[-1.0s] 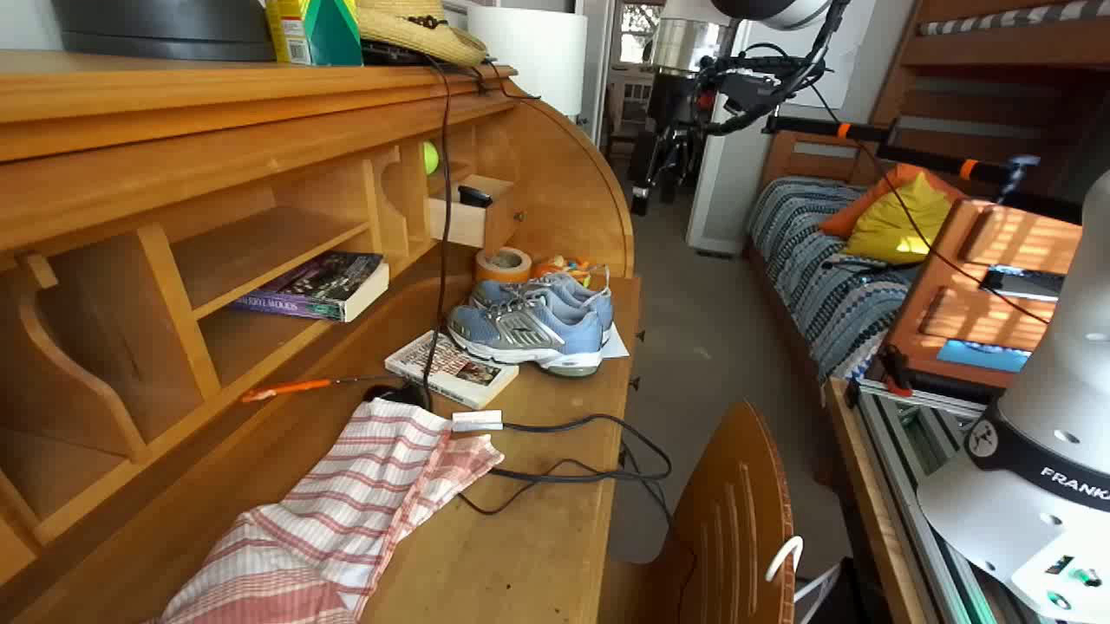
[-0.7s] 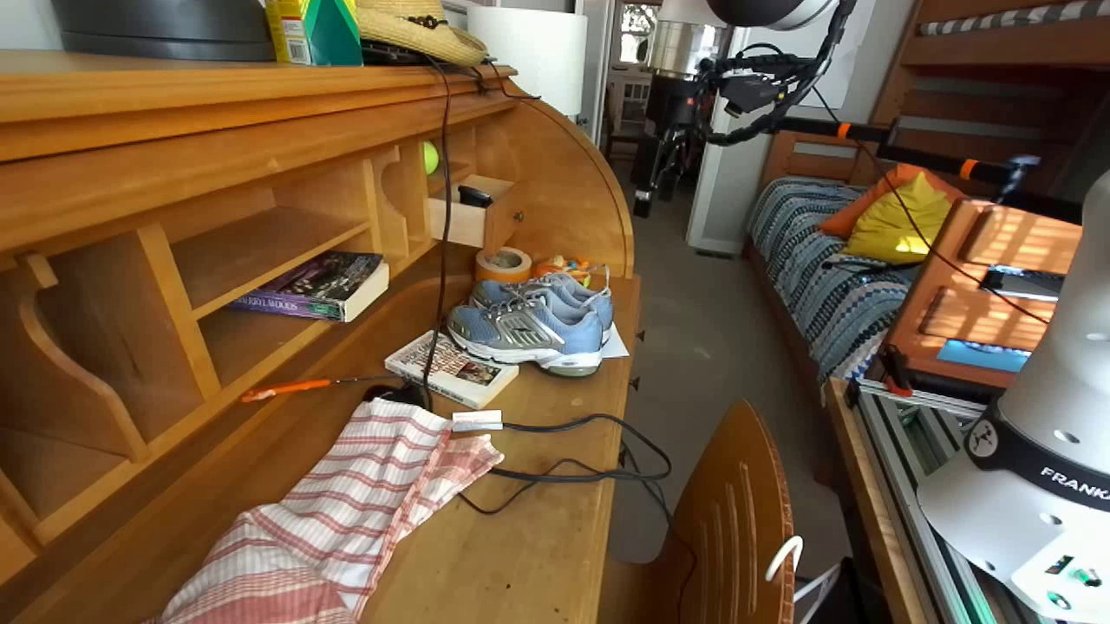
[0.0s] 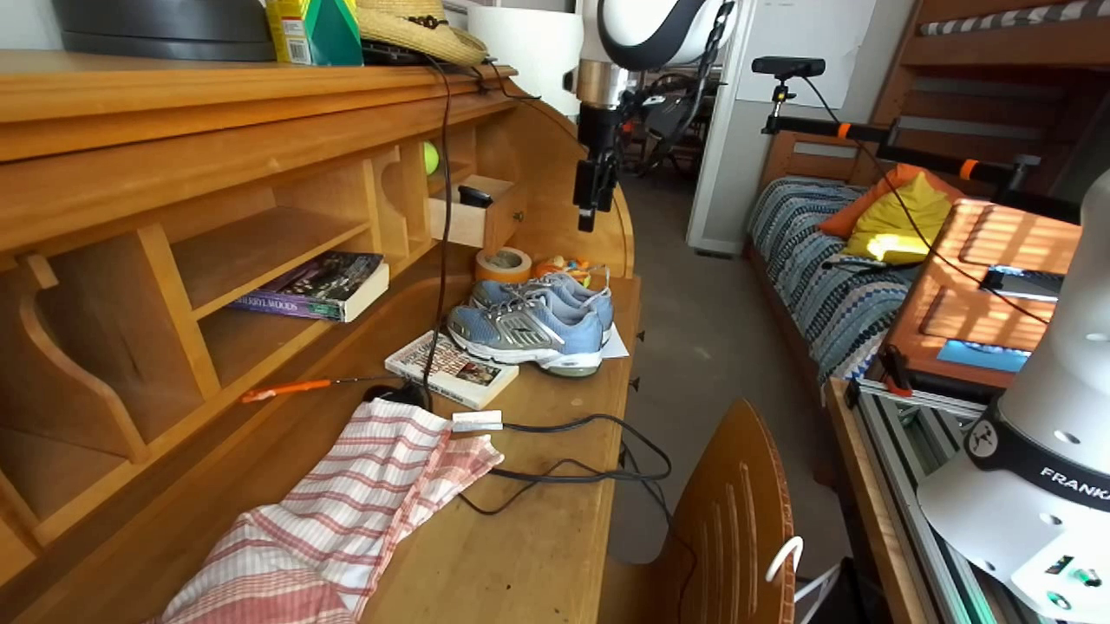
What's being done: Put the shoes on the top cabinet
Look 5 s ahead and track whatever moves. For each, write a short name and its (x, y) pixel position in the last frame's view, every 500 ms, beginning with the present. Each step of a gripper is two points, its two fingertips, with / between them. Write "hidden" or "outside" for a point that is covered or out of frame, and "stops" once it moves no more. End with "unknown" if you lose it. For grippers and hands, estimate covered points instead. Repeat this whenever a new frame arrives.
blue and white sneaker: (531, 336) (531, 336) (531, 336) (531, 336) (531, 335) (538, 325) (553, 307) (624, 254) (690, 184) (654, 164) (618, 144)
blue and white sneaker: (545, 305) (545, 305) (545, 305) (545, 305) (545, 306) (551, 298) (565, 279) (624, 228) (666, 163) (621, 139) (577, 115)
gripper: (604, 211)/(588, 230) (596, 244)/(579, 263) (598, 270)/(585, 292) (593, 288)/(582, 312) (583, 302)/(577, 320) (578, 308)/(576, 314) (591, 274)/(589, 278) (661, 218)/(661, 221) (720, 140)/(725, 142) (666, 91)/(674, 93) (649, 63)/(658, 63)

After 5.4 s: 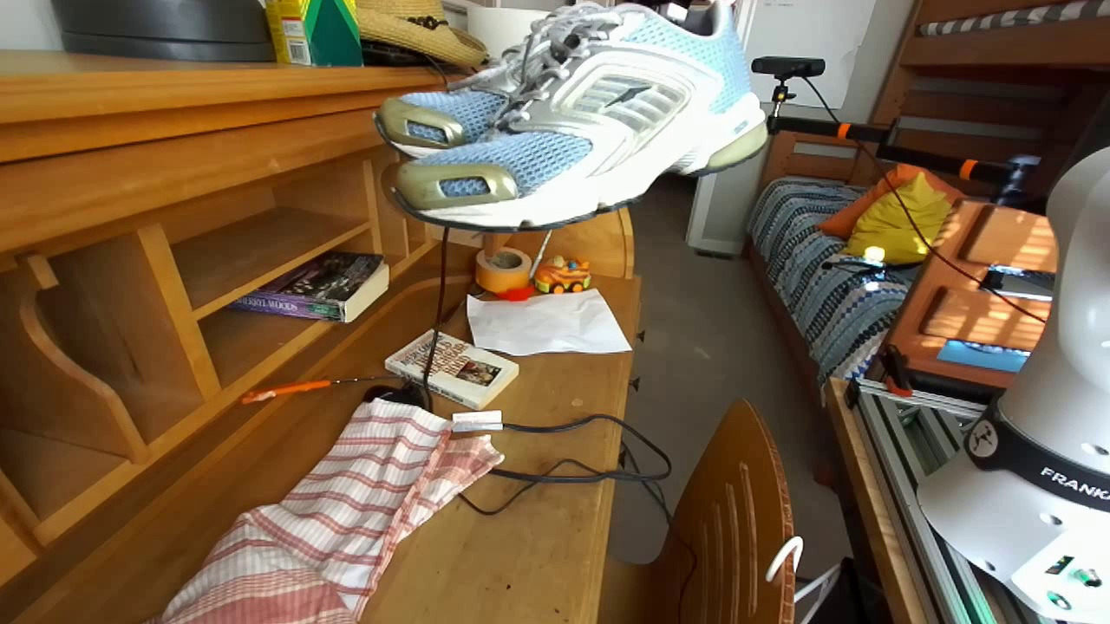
blue and white sneaker: (590, 128) (409, 26) hidden hidden hidden hidden hidden hidden hidden hidden hidden
blue and white sneaker: (541, 95) (386, 27) hidden hidden hidden hidden hidden hidden hidden hidden hidden
gripper: (639, 66)/(648, 67) outside outside outside outside outside outside outside outside outside outside

